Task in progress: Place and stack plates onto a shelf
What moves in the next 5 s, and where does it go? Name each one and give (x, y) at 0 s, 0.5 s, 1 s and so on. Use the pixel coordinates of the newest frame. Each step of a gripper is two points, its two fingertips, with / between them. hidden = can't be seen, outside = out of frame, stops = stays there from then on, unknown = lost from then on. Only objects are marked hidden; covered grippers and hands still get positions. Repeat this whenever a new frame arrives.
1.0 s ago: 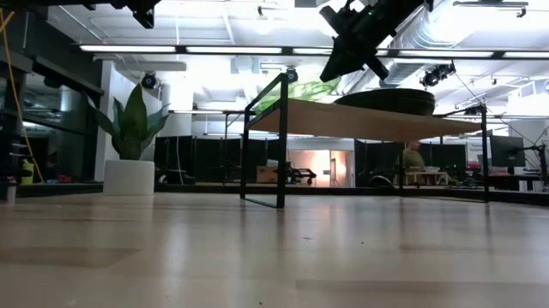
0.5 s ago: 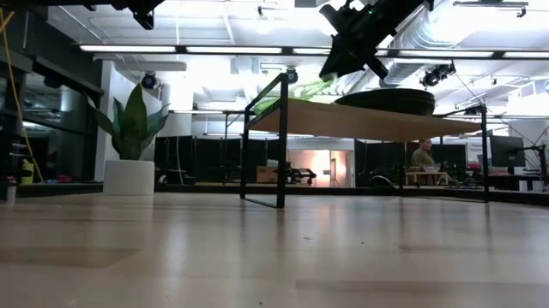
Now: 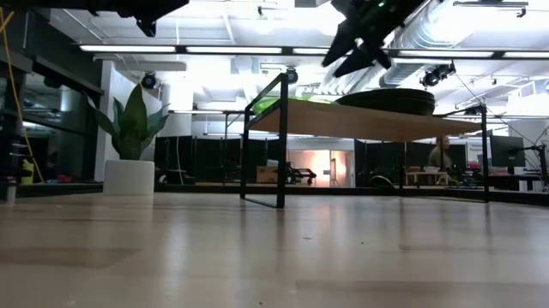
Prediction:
robot's left gripper: outside (197, 16)/(195, 11) (164, 47)/(164, 47) (135, 59)/(135, 59) (117, 24)/(117, 24) (117, 30)/(117, 30) (117, 30)/(117, 30) (117, 30)/(117, 30) (113, 27)/(113, 27) (70, 4)/(70, 4) (70, 4)/(70, 4)
robot's right gripper: (322, 66)/(332, 75) (380, 38)/(385, 48) (412, 66)/(413, 67) (412, 42)/(412, 42) (429, 84)/(429, 84) (431, 68)/(431, 68) (435, 91)/(435, 91) stops

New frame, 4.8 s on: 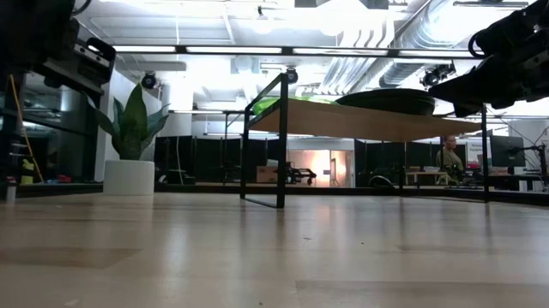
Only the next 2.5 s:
robot's left gripper: (71, 5)/(71, 5) outside (136, 62)/(136, 62) (134, 67)/(134, 67) stops

